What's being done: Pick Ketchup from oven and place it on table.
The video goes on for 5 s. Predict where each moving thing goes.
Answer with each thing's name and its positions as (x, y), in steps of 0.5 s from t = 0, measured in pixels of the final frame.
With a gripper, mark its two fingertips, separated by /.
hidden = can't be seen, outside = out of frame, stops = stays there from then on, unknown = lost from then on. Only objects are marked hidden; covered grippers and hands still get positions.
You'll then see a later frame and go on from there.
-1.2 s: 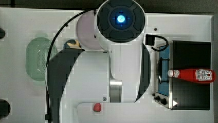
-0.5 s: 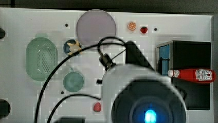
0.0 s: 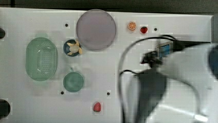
red ketchup bottle: hidden (192, 75) (192, 75) (191, 75) (188, 74) (176, 69) (137, 51) hidden hidden hidden hidden
gripper: (160, 84)/(153, 64) (204, 88)/(205, 68) (208, 91)/(210, 71) (204, 85)/(204, 67) (202, 86)/(204, 72) (193, 81)/(192, 66) (151, 57)/(145, 42) (124, 57)/(116, 47) (121, 75)/(115, 67) (118, 74)/(110, 63) (118, 52)/(108, 38)

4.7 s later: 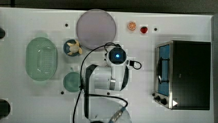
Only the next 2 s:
gripper: (118, 68)/(109, 57) (123, 45)/(110, 28) (127, 55)/(112, 35) (129, 66)/(115, 45) (127, 65)/(113, 44)

